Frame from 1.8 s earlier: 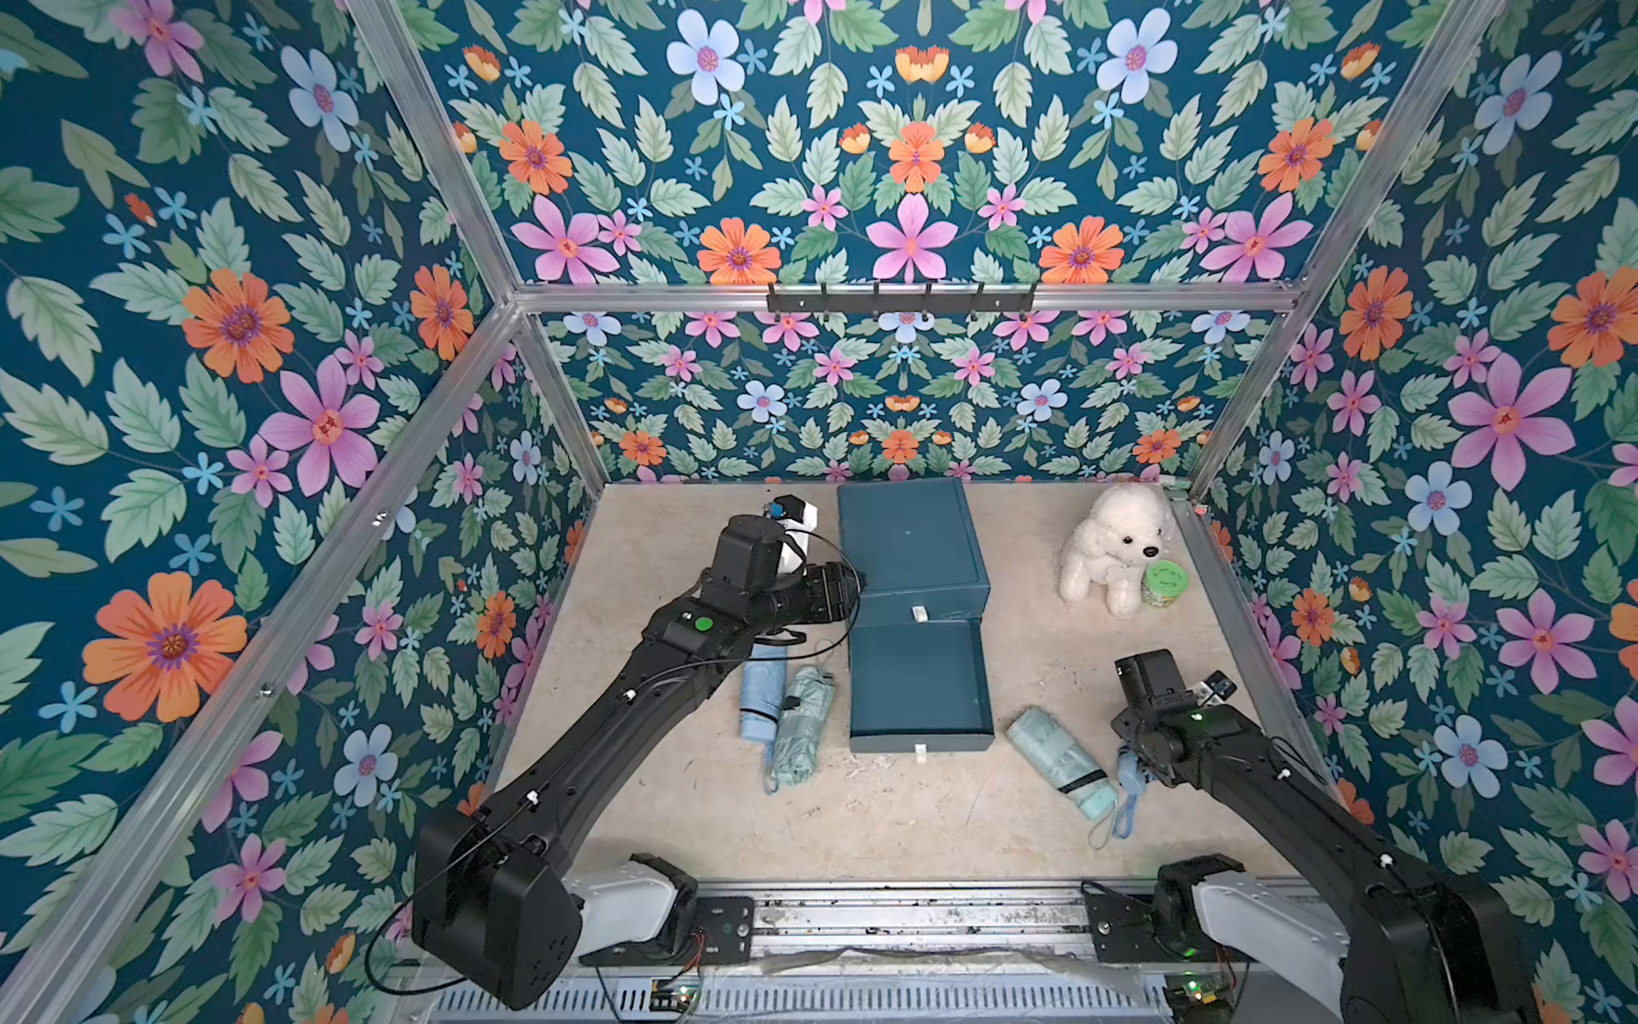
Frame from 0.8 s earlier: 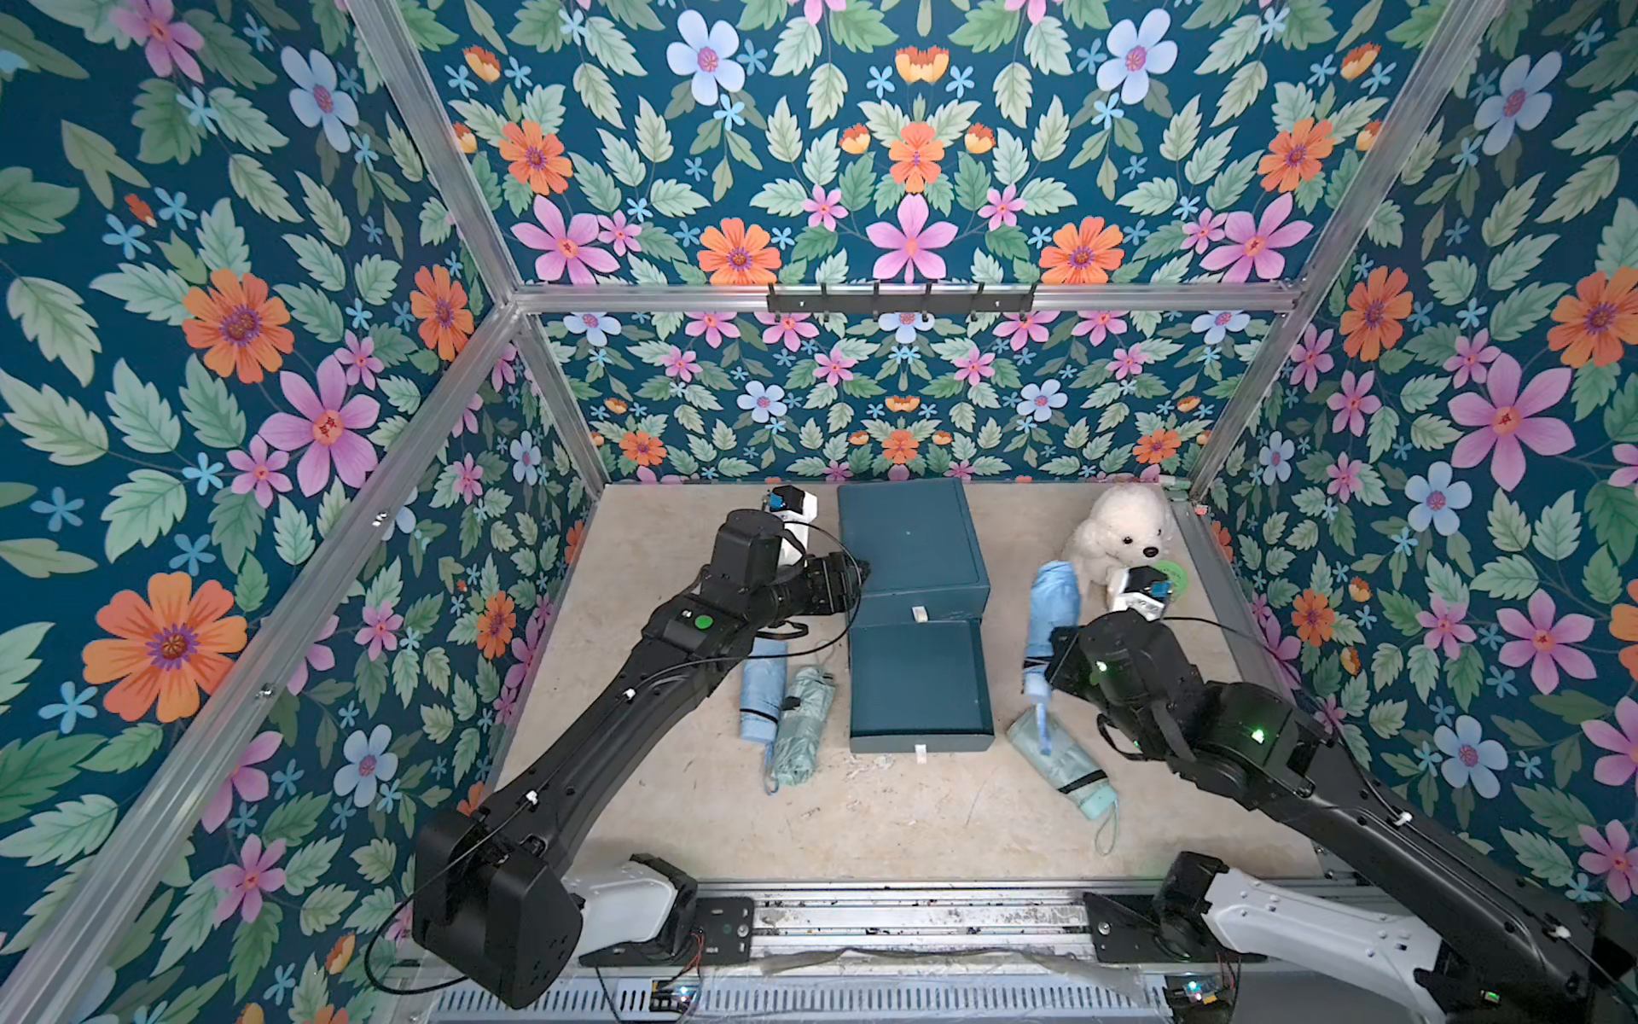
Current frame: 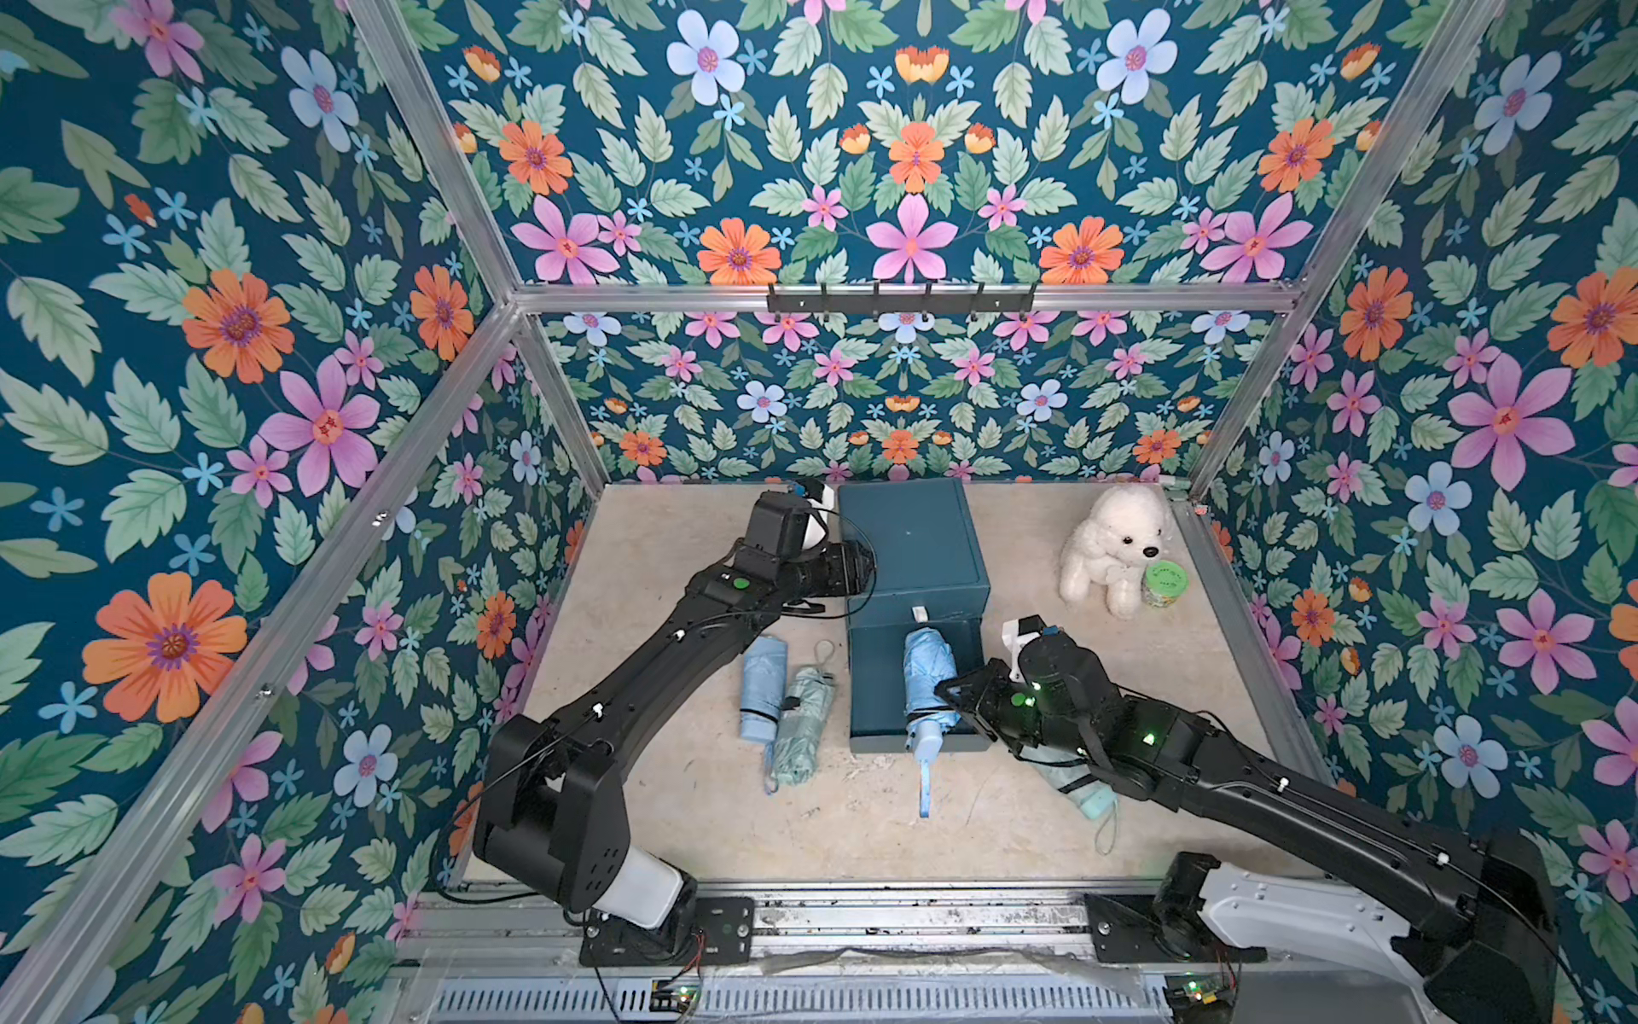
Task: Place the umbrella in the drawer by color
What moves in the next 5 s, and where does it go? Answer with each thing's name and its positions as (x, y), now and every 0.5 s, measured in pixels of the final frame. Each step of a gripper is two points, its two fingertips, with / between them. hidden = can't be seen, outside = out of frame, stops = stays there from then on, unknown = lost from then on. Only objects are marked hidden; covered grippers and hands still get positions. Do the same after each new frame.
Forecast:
light blue folded umbrella: (929, 691) (926, 689) (904, 673) (881, 671) stops
light blue folded umbrella: (763, 689) (763, 689) (763, 689) (763, 689) (763, 689) (763, 689) (763, 689) (763, 687) (776, 664) (799, 627) (819, 614)
robot's left gripper: (838, 561)/(873, 558) (840, 559)/(871, 557) (843, 559)/(872, 558) (845, 557)/(873, 557) (845, 557)/(873, 557) (832, 552)/(867, 550) (704, 657)/(742, 635) (735, 677)/(758, 661) (736, 658)/(738, 657) (768, 597)/(770, 596) (797, 589)/(798, 588)
robot's right gripper: (937, 688)/(941, 692) (936, 686)/(940, 690) (915, 665)/(918, 670) (885, 659)/(889, 663) (879, 659)/(900, 673) (897, 645)/(924, 656) (941, 676)/(965, 681) (938, 710)/(962, 713) (926, 708)/(949, 711) (842, 672)/(882, 672) (824, 645)/(854, 645)

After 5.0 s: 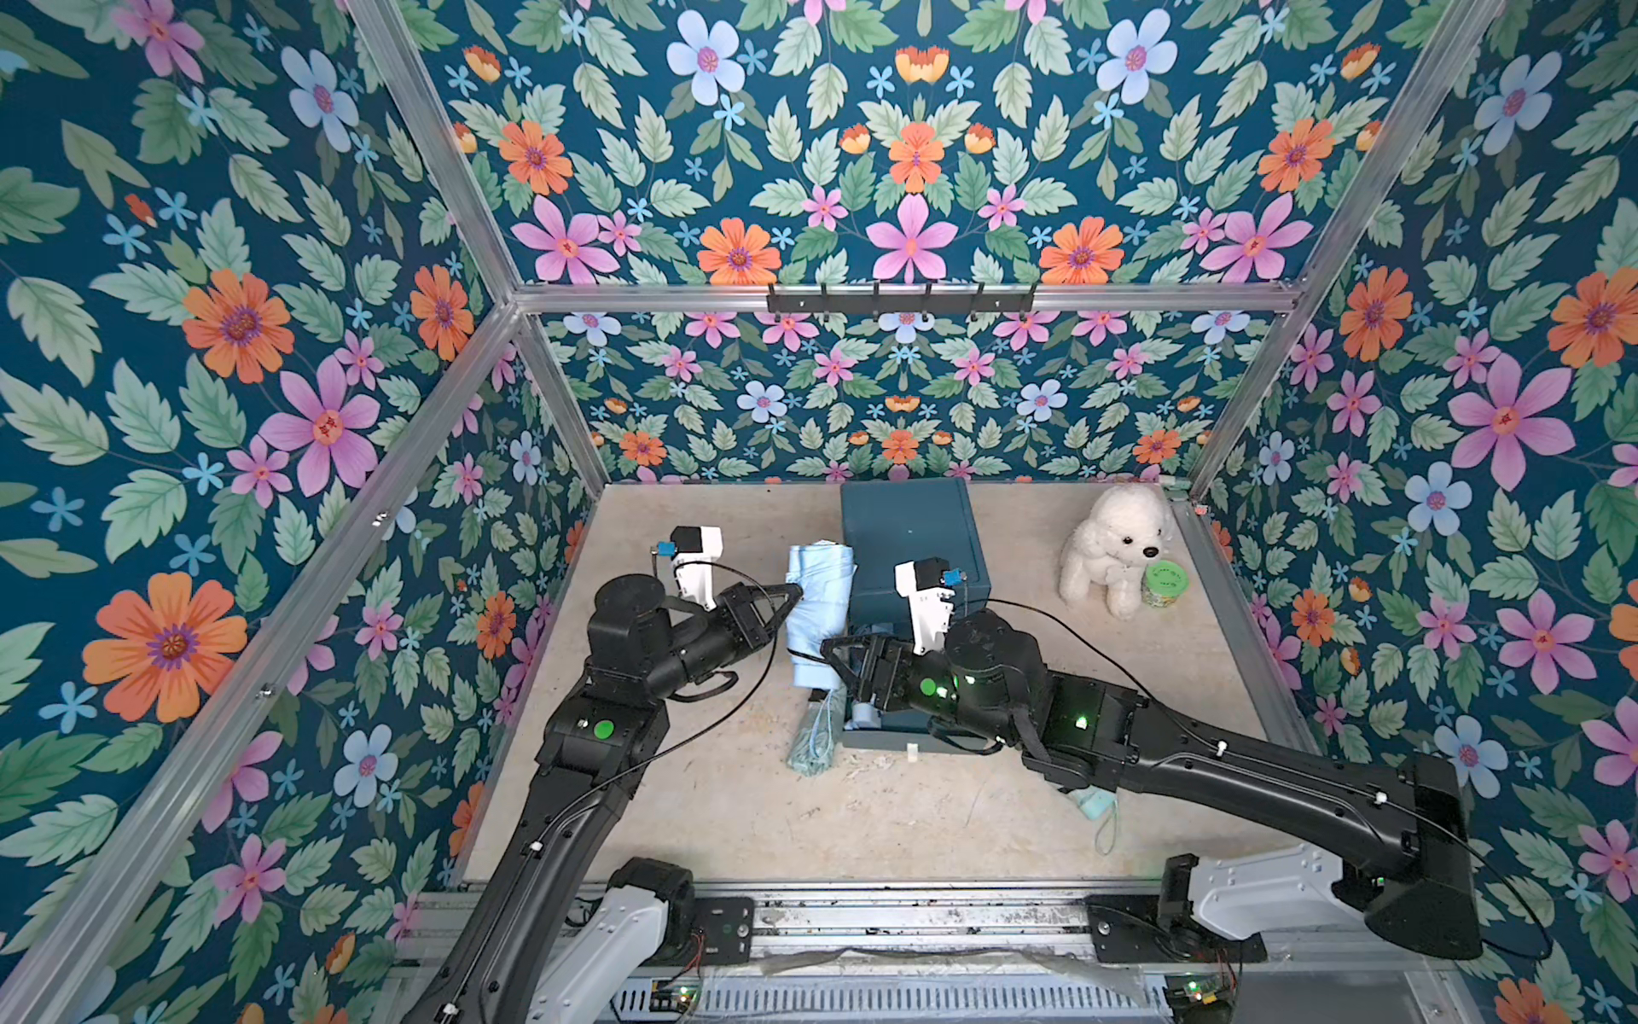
light blue folded umbrella: (819, 614) (814, 612) (822, 617) (829, 621) (888, 617) (917, 665) stops
robot's left gripper: (797, 589)/(798, 588) (797, 586)/(799, 585) (803, 591)/(804, 590) (803, 587)/(804, 586) (795, 582)/(814, 568) (801, 570)/(831, 549) (821, 560)/(852, 543) (829, 553)/(857, 542) stops
robot's right gripper: (824, 645)/(854, 645) (831, 633)/(840, 634) (833, 622)/(847, 623) (837, 623)/(841, 623) (905, 623)/(907, 623) (935, 676)/(937, 677) (937, 672)/(938, 674) (937, 666)/(938, 668) (940, 655)/(942, 657) (932, 644)/(965, 657) (900, 704)/(905, 704)

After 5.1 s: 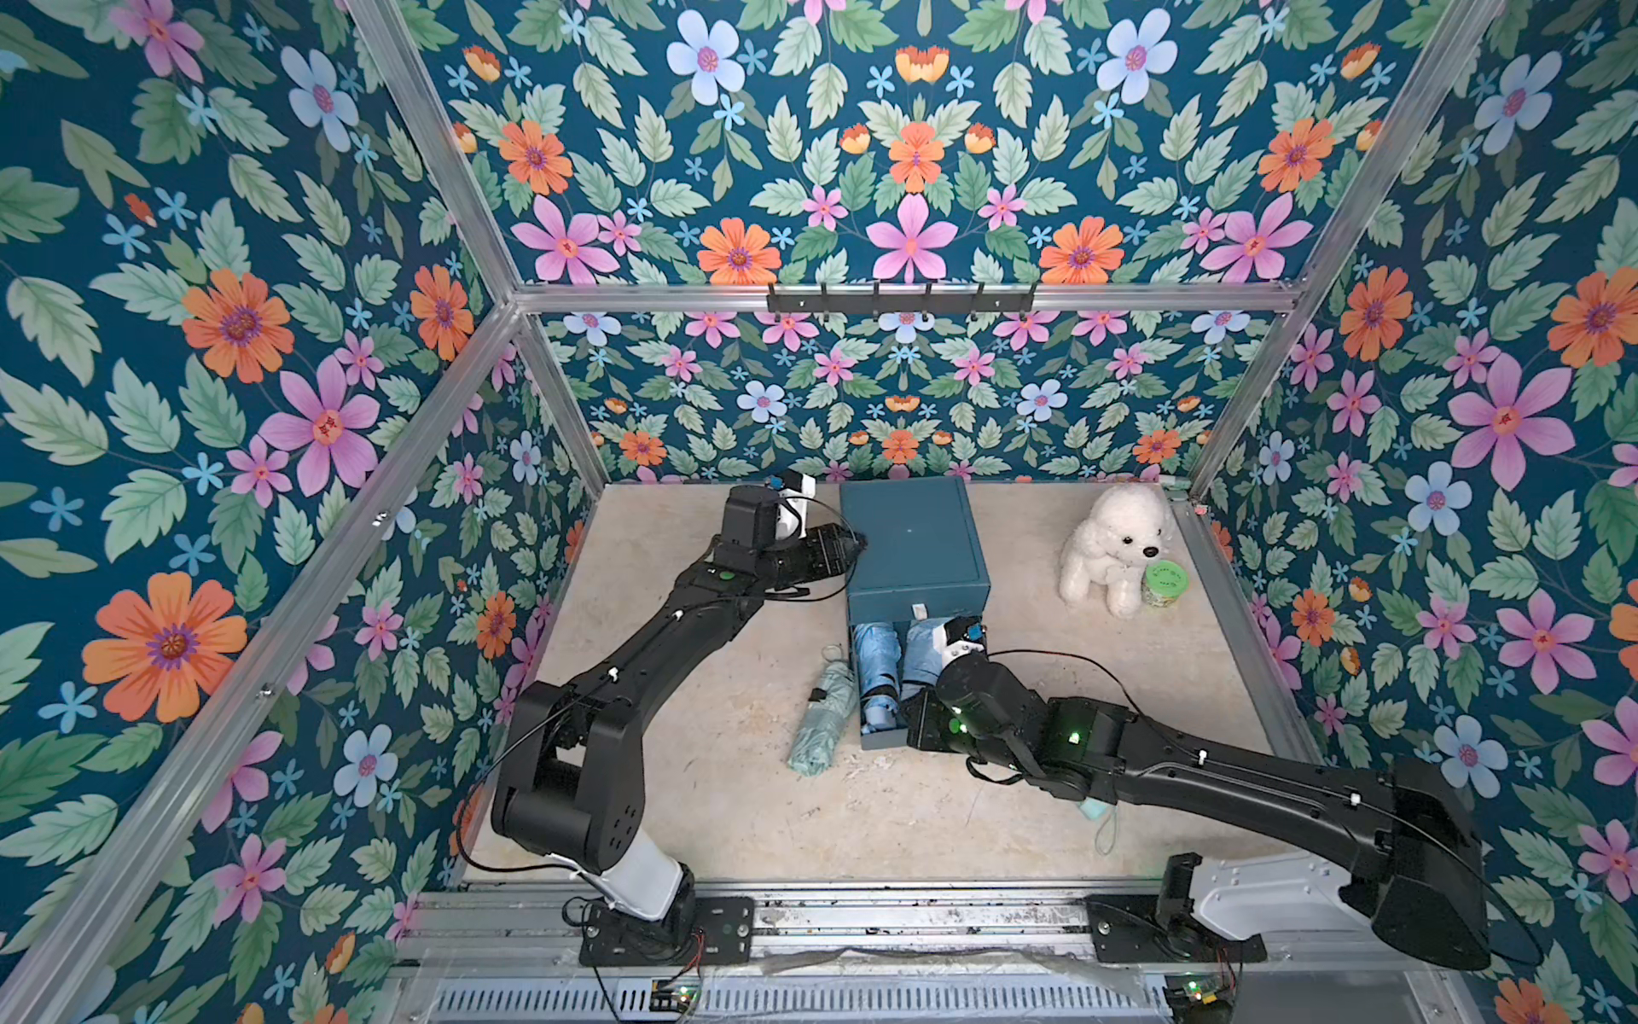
light blue folded umbrella: (878, 673) (878, 673) (878, 673) (876, 671) (872, 664) (868, 657) (872, 642) (868, 617) hidden hidden hidden
light blue folded umbrella: (924, 668) (924, 668) (924, 668) (923, 666) (920, 661) (917, 656) (917, 637) (908, 614) hidden hidden hidden
teal drawer with white tab: (924, 678) (924, 678) (924, 678) (922, 676) (918, 672) (914, 667) (916, 643) (914, 609) (912, 594) stops
robot's right gripper: (900, 707)/(904, 707) (942, 711)/(943, 712) (940, 694)/(957, 698) (940, 720)/(950, 720) (932, 750)/(961, 752) (934, 727)/(945, 726) (940, 686)/(951, 686) (928, 645)/(938, 646) (905, 615)/(932, 619) (911, 657)/(940, 661) (911, 676)/(930, 690)

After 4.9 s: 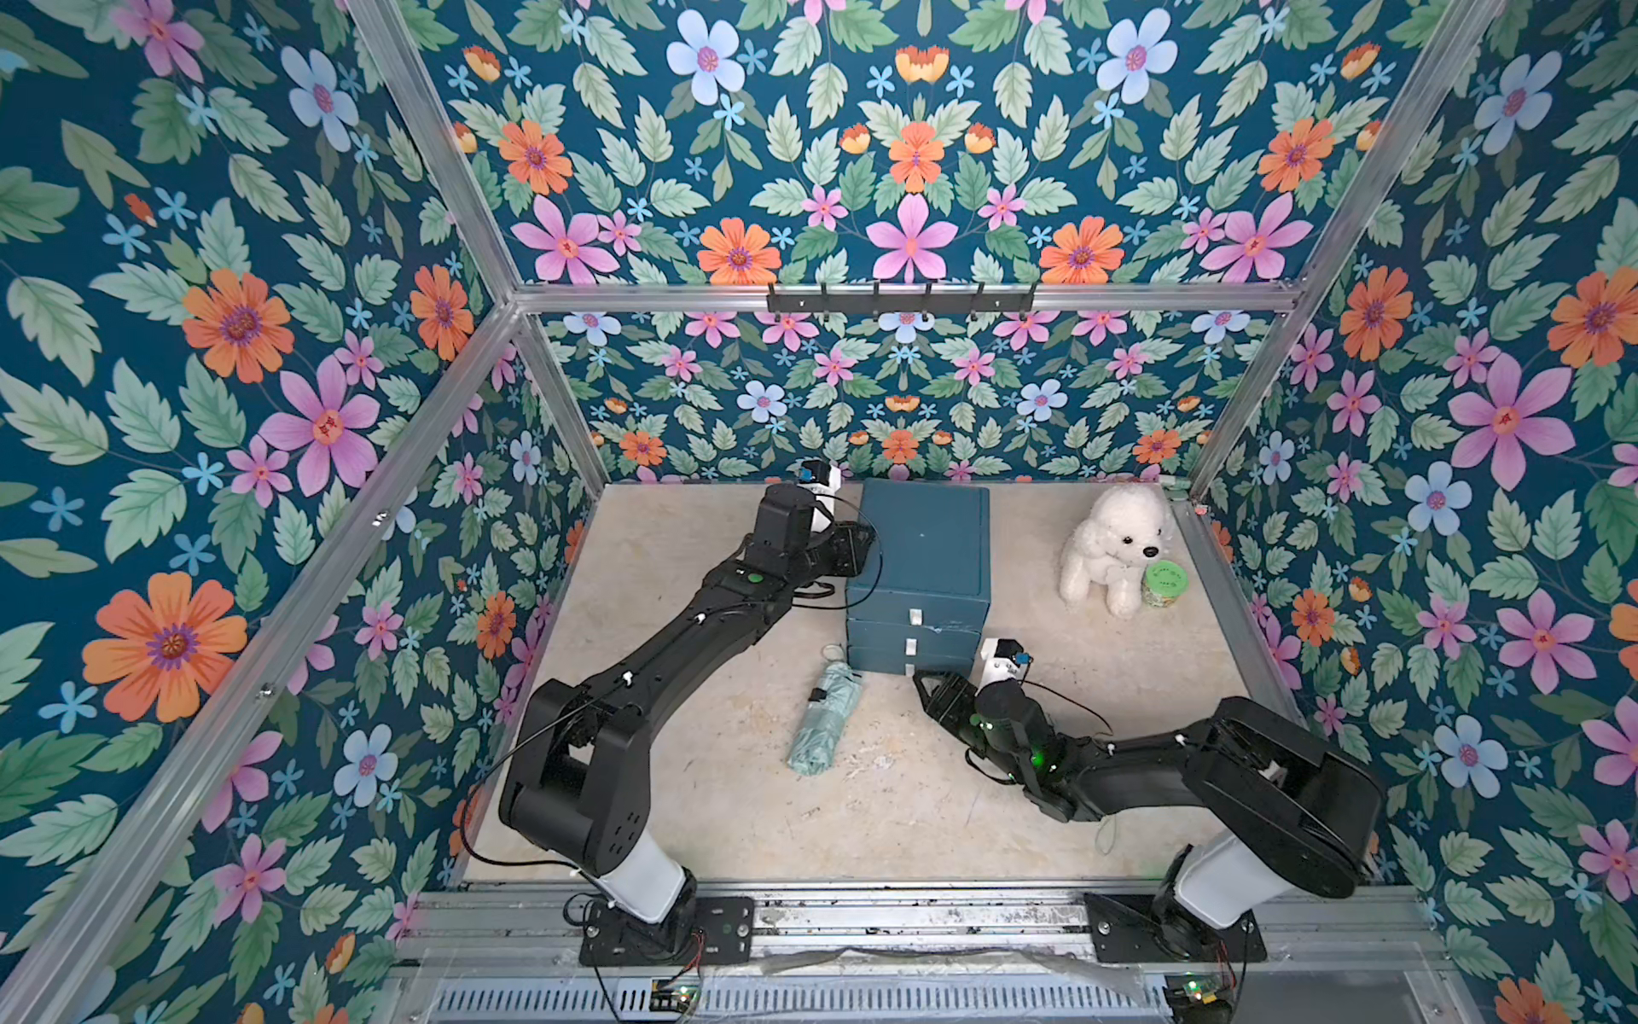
teal drawer with white tab: (916, 625) (916, 622) (917, 621) (918, 625) (919, 629) (925, 643) (927, 658) (930, 690) (930, 718) (926, 728) (927, 735)
robot's right gripper: (916, 676)/(935, 690) (912, 670)/(926, 685) (915, 657)/(924, 667) (922, 660)/(923, 660) (929, 670)/(930, 671) (929, 688)/(931, 689) (939, 698)/(941, 699) (942, 747)/(944, 747) (942, 786)/(944, 787) (937, 804)/(940, 805) (924, 804)/(963, 812)

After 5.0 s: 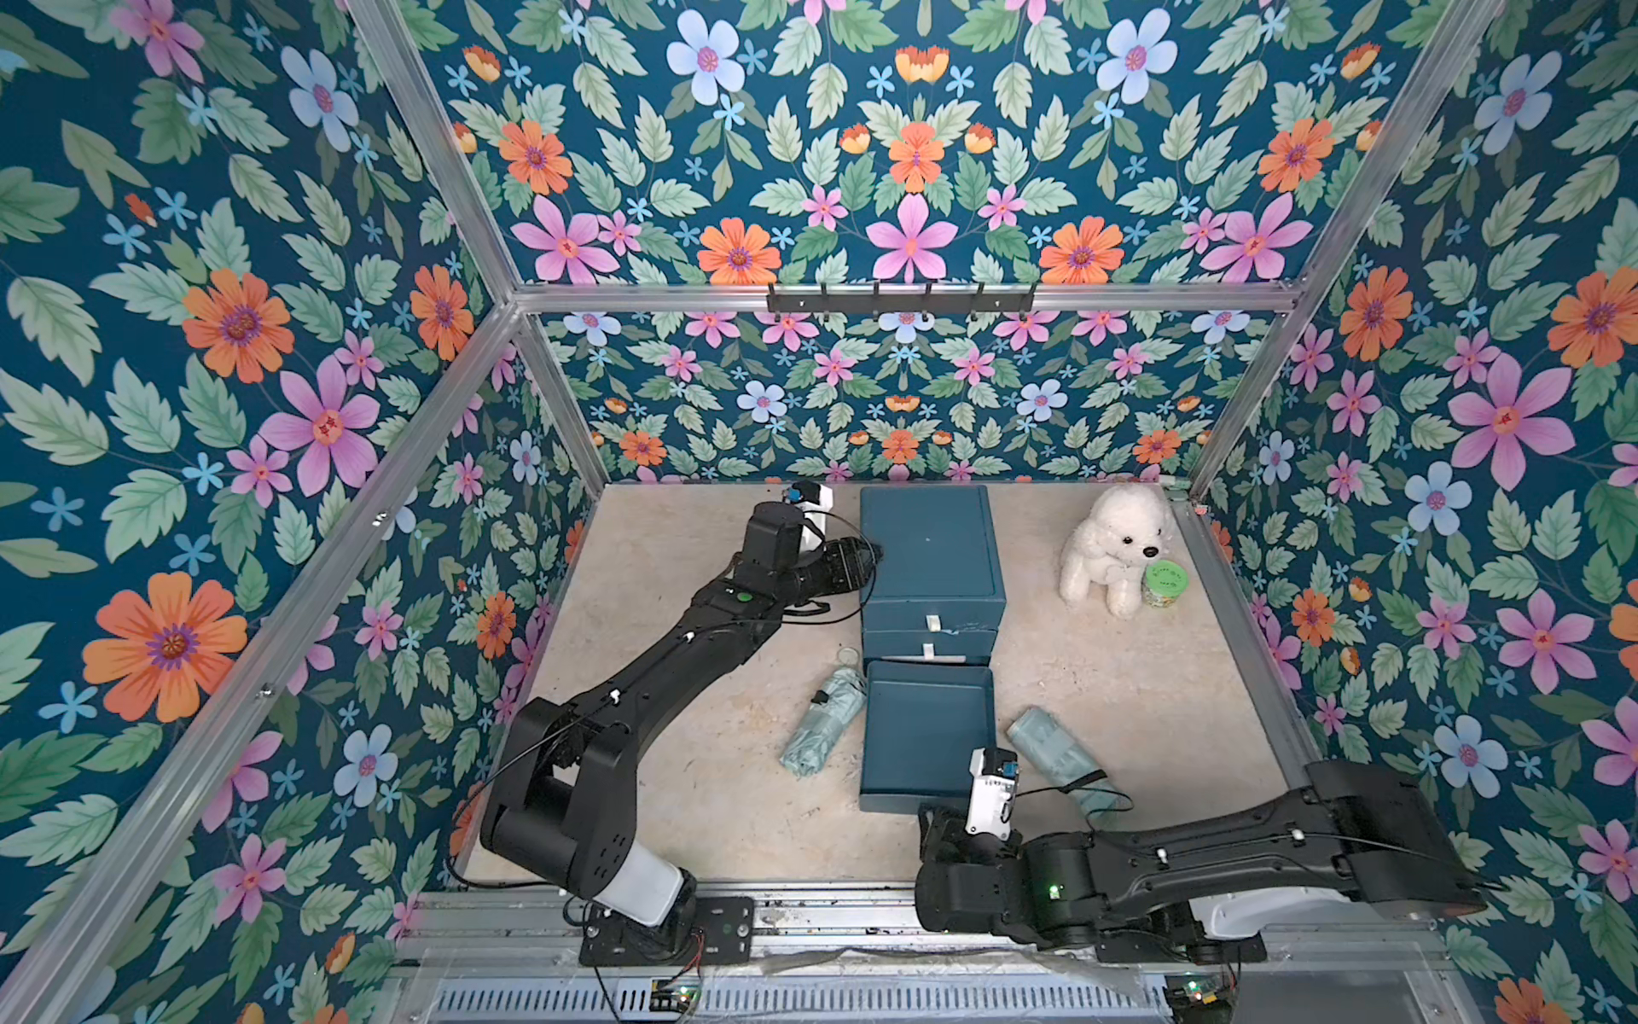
mint green folded umbrella: (1062, 763) (1062, 763) (1062, 763) (1028, 751) (994, 739) (946, 730) (930, 727) (920, 729) (913, 734) (904, 739) (895, 740)
robot's right gripper: (923, 808)/(957, 815) (1047, 732)/(1113, 764) (1043, 757)/(1105, 780) (1066, 758)/(1069, 759) (1062, 722)/(1066, 724) (951, 741)/(955, 743) (954, 748)/(957, 750) (934, 738)/(937, 740) (928, 744)/(931, 746) (923, 750)/(926, 753) (906, 724)/(927, 744)

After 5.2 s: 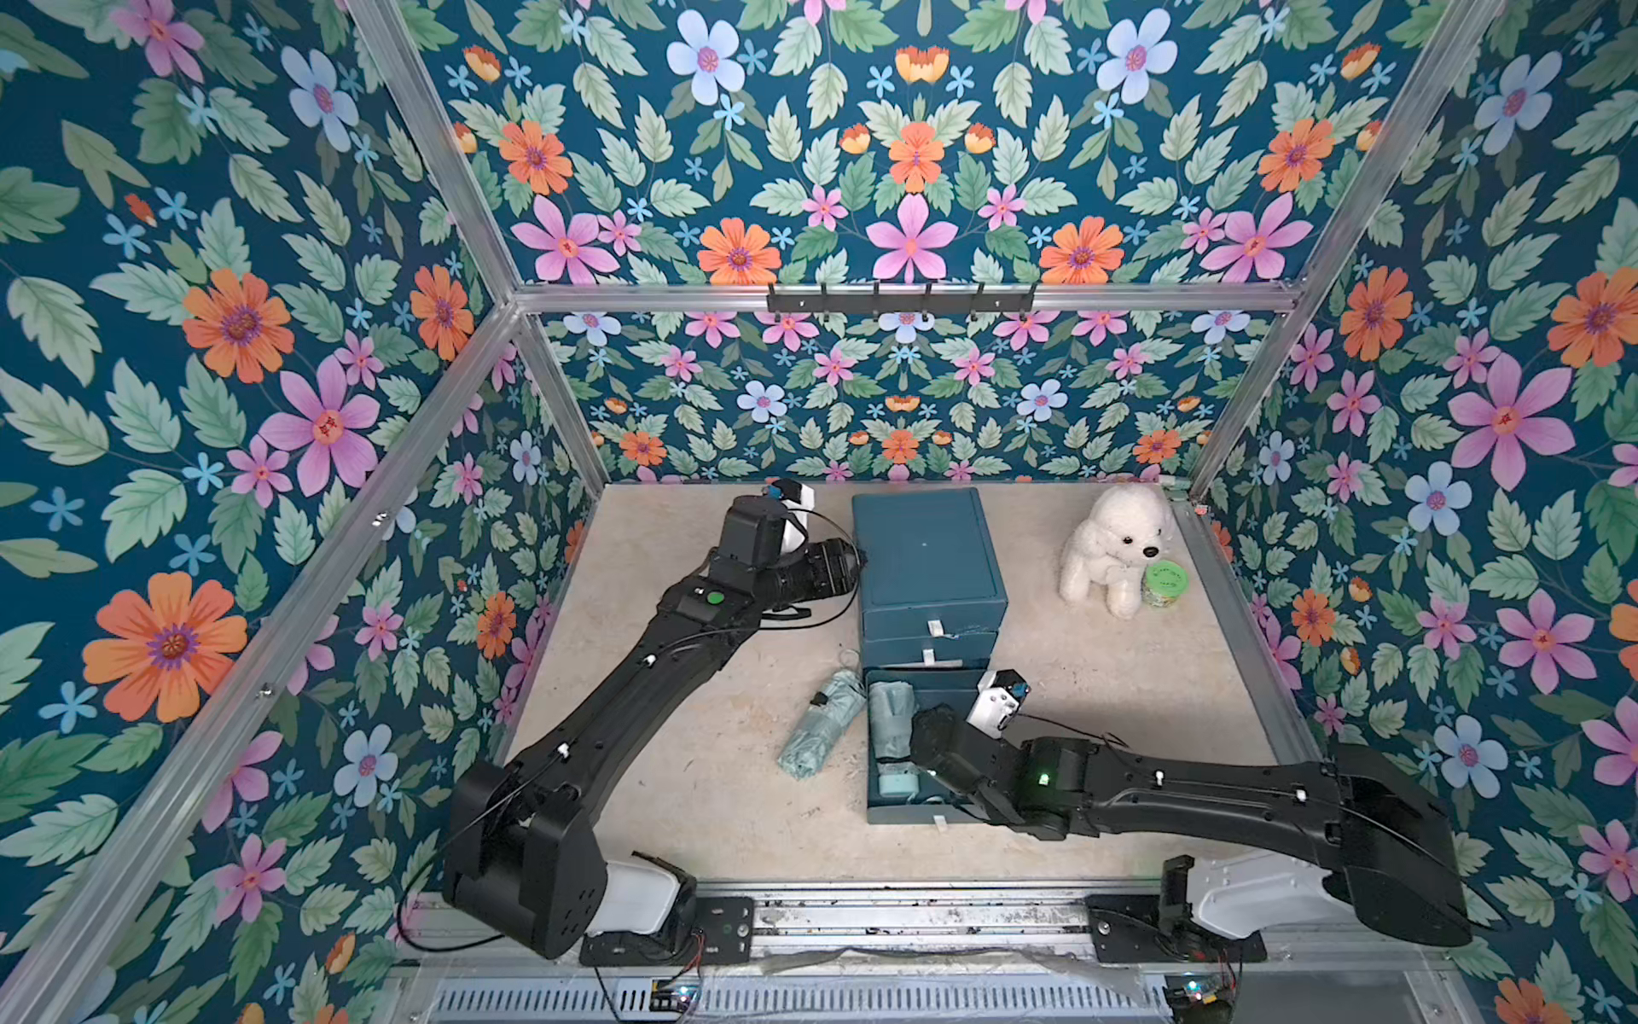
mint green folded umbrella: (822, 722) (822, 722) (822, 723) (816, 721) (804, 689) (864, 663) (918, 721) (924, 724) (940, 723) (963, 729) (965, 727)
robot's left gripper: (833, 562)/(865, 555) (756, 644)/(794, 633) (785, 719)/(823, 709) (808, 719)/(816, 716) (783, 680)/(788, 679) (841, 662)/(845, 665) (900, 703)/(903, 708) (892, 702)/(895, 708) (845, 560)/(900, 592) (816, 531)/(872, 534) (836, 554)/(887, 559)
robot's right gripper: (916, 717)/(939, 736) (951, 719)/(973, 730) (941, 721)/(964, 731) (929, 723)/(952, 732) (901, 704)/(930, 711) (949, 596)/(982, 592) (926, 697)/(951, 680) (923, 735)/(928, 727) (958, 729)/(972, 727) (969, 746)/(987, 752) (969, 746)/(986, 753)

